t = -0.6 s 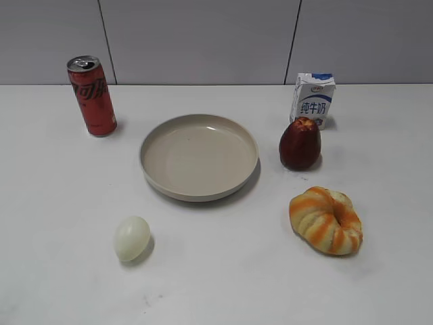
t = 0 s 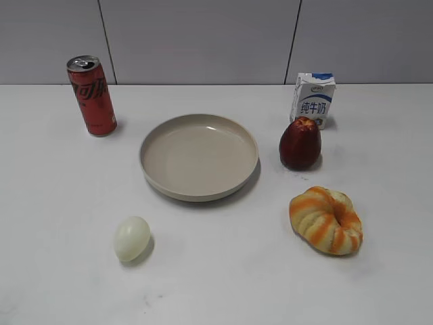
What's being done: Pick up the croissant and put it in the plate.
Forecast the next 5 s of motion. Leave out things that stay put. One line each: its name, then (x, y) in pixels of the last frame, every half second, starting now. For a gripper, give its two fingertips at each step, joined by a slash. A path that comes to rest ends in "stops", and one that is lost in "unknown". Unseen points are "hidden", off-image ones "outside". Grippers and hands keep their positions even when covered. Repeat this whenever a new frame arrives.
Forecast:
orange striped croissant: (326, 221) (326, 221) (326, 221) (327, 221) (327, 222) (312, 205) (239, 131) (202, 140) (204, 155) (204, 160) (204, 160)
black robot gripper: outside outside outside outside outside (293, 204)/(319, 195) (222, 130)/(247, 122) (190, 133)/(215, 124) (201, 106)/(239, 92) outside outside

